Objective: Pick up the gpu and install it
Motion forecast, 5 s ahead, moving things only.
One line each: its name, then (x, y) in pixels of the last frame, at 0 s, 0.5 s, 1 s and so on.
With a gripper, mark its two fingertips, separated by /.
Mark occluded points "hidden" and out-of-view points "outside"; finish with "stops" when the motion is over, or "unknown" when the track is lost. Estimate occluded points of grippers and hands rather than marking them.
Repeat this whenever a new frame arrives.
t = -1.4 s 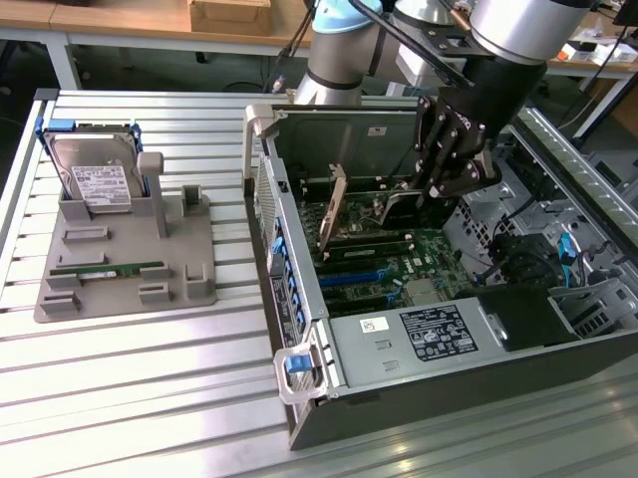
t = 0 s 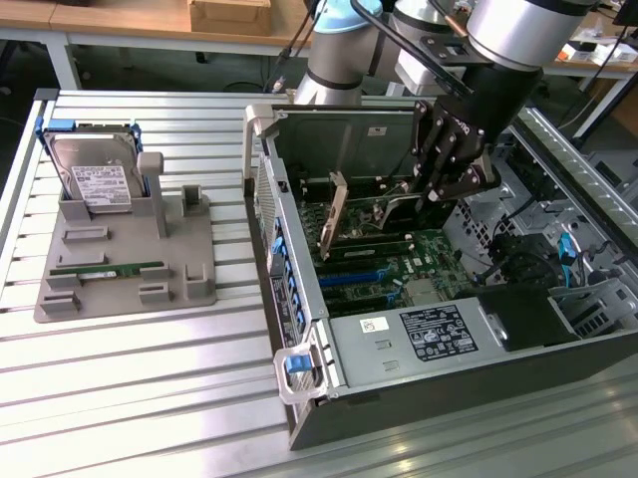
graphics card: (385, 216) (385, 217) (385, 219) (385, 220) (384, 222) (383, 223) (381, 225) (380, 228) (379, 230) (377, 232) (375, 236)
gripper: (416, 197)/(422, 207) (416, 197)/(422, 207) (415, 198)/(421, 208) (415, 199)/(421, 209) (414, 201)/(420, 211) (413, 203)/(419, 213) (412, 205)/(418, 215) (410, 208)/(416, 218) (409, 210)/(415, 221) (408, 213)/(414, 223) (406, 218)/(411, 228)

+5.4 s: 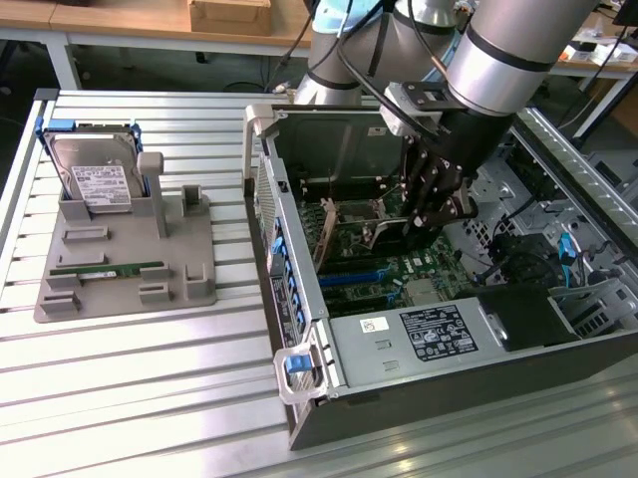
graphics card: (374, 239) (369, 242) (365, 245) (361, 248) (359, 250) (356, 252) (354, 255) stops
gripper: (404, 221)/(409, 232) (402, 226)/(407, 236) (395, 229)/(400, 239) (388, 233)/(393, 243) (385, 235)/(389, 245) (382, 238)/(386, 248) (378, 240)/(383, 250) (377, 242)/(381, 252) (376, 244)/(380, 254) stops

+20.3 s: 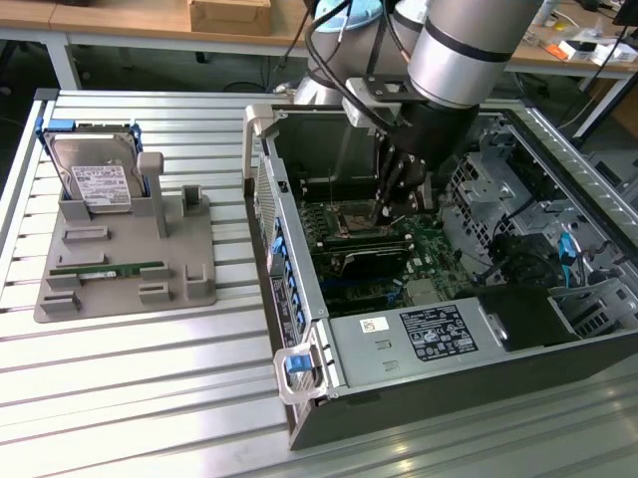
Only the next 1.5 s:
gripper: (380, 223)/(381, 224) (387, 216)/(387, 217) (414, 200)/(414, 201) (415, 198)/(415, 198)

